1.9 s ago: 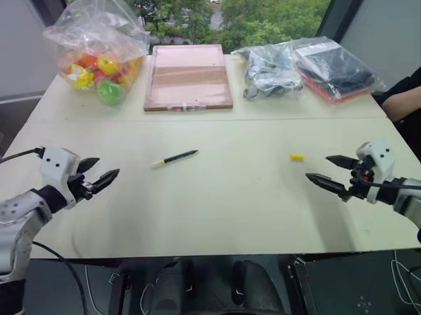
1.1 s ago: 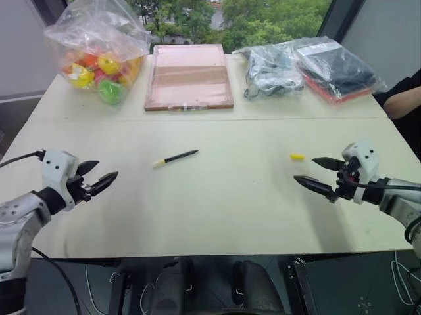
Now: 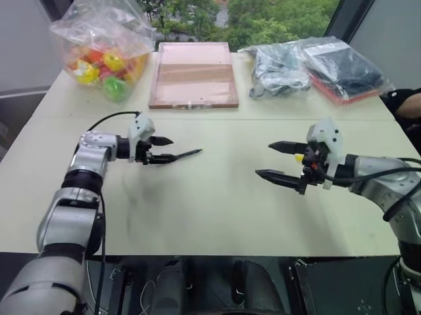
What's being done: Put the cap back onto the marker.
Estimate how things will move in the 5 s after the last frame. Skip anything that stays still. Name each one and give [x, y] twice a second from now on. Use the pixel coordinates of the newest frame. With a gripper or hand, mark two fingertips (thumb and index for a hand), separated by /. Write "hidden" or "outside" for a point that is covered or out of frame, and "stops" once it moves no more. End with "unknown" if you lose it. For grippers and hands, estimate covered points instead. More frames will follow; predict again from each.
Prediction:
black marker: [179, 157] [179, 157] [179, 158] [183, 143] [174, 156] [169, 162] [170, 159] [169, 160] [166, 161] [172, 146] [202, 141]
yellow marker cap: [301, 158] [301, 158] [301, 158] [301, 158] [299, 157] [299, 157] [297, 157] [295, 157] [294, 154] [290, 143] [259, 143]
left gripper: [174, 142]/[179, 157] [187, 148]/[193, 162] [188, 152]/[191, 158] [192, 139]/[194, 143] [184, 151]/[185, 156] [181, 157]/[182, 162] [182, 156]/[183, 161] [181, 156]/[182, 161] [179, 157]/[180, 162] [184, 142]/[185, 147] [212, 138]/[213, 142]
right gripper: [268, 146]/[255, 171] [271, 148]/[256, 173] [270, 147]/[255, 171] [298, 138]/[280, 160] [304, 141]/[290, 161] [304, 148]/[292, 167] [301, 154]/[296, 163] [298, 156]/[294, 161] [299, 155]/[295, 159] [295, 141]/[292, 147] [264, 140]/[262, 146]
human hand: outside [404, 120]/[399, 117] [403, 128]/[396, 122] outside outside outside outside outside outside outside [414, 131]/[414, 126]

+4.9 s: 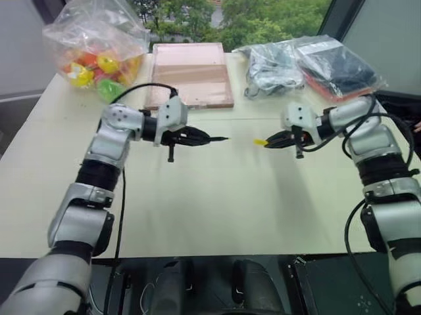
black marker: [199, 140] [212, 144] [209, 144] [206, 143] [209, 143] [213, 144] [216, 144] [215, 142] [215, 141] [217, 140] [187, 138]
yellow marker cap: [261, 142] [249, 143] [249, 143] [248, 142] [246, 143] [244, 145] [243, 146] [241, 144] [241, 142] [242, 141] [210, 130]
left gripper: [210, 136]/[210, 141] [222, 142]/[222, 146] [219, 141]/[220, 146] [217, 141]/[218, 145] [220, 141]/[220, 146] [223, 142]/[223, 146] [226, 142]/[226, 147] [225, 140]/[225, 145] [225, 139]/[225, 144] [226, 138]/[226, 142] [195, 133]/[197, 137]
right gripper: [266, 140]/[264, 146] [255, 141]/[253, 147] [254, 141]/[252, 147] [253, 140]/[251, 147] [251, 141]/[249, 148] [250, 143]/[247, 149] [248, 144]/[246, 150] [247, 141]/[244, 147] [247, 139]/[244, 145] [244, 137]/[242, 153] [275, 113]/[267, 130]

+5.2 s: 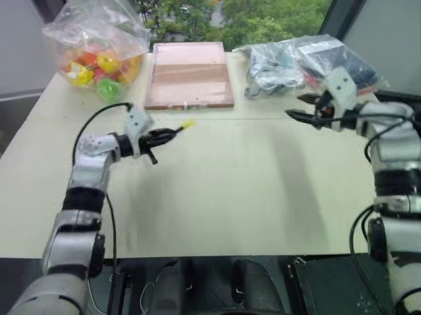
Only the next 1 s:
black marker: [166, 137] [141, 154] [131, 163]
yellow marker cap: [188, 124] [154, 139] [140, 145]
left gripper: [174, 130]/[177, 135] [142, 146]/[150, 150] [117, 134]/[139, 138]
right gripper: [297, 97]/[285, 111] [299, 108]/[284, 117] [304, 111]/[287, 119]

